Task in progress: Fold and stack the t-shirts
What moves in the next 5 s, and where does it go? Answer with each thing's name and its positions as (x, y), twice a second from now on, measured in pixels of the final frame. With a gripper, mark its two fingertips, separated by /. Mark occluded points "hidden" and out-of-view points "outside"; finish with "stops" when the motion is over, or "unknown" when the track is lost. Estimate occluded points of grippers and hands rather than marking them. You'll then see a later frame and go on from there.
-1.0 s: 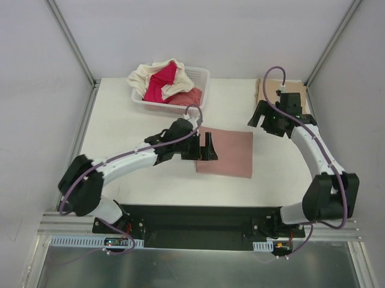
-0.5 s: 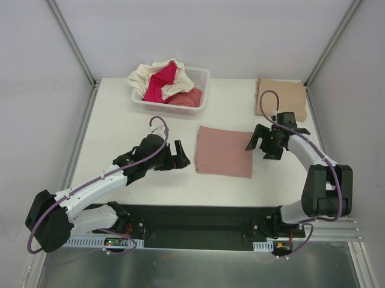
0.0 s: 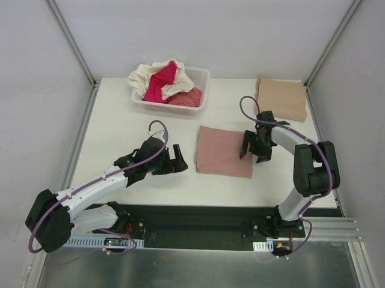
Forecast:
folded dusty-pink t-shirt: (224, 152) (221, 148) (222, 141) (236, 119) (252, 103) (263, 91) (269, 83) (272, 84) (279, 92) (282, 95) (282, 95)
robot's left gripper: (168, 168)/(187, 166) (167, 169)/(185, 166) (160, 165)/(178, 161) (152, 165)/(171, 160) (150, 162)/(170, 157) (150, 163)/(170, 158) (150, 163)/(170, 158) (151, 162)/(171, 157) (153, 161)/(172, 156) (155, 160)/(174, 155) (154, 155)/(173, 150)
robot's right gripper: (241, 157)/(257, 161) (238, 156)/(246, 157) (240, 139)/(241, 139) (255, 107)/(255, 107) (274, 89)/(275, 89) (278, 75)/(278, 75) (281, 67)/(281, 67) (286, 74)/(286, 74) (299, 86)/(300, 86) (294, 96)/(310, 97) (290, 69)/(312, 74)

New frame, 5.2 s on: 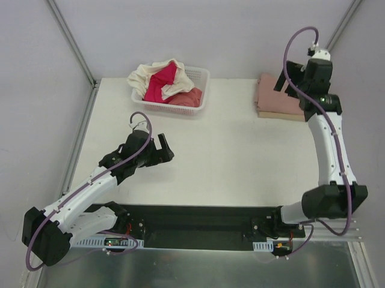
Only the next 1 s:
robot's left gripper: (153, 158)/(173, 154) (150, 169)/(169, 163) (146, 171)/(165, 164)
robot's right gripper: (278, 83)/(300, 89) (255, 155)/(275, 160) (256, 151)/(275, 156)

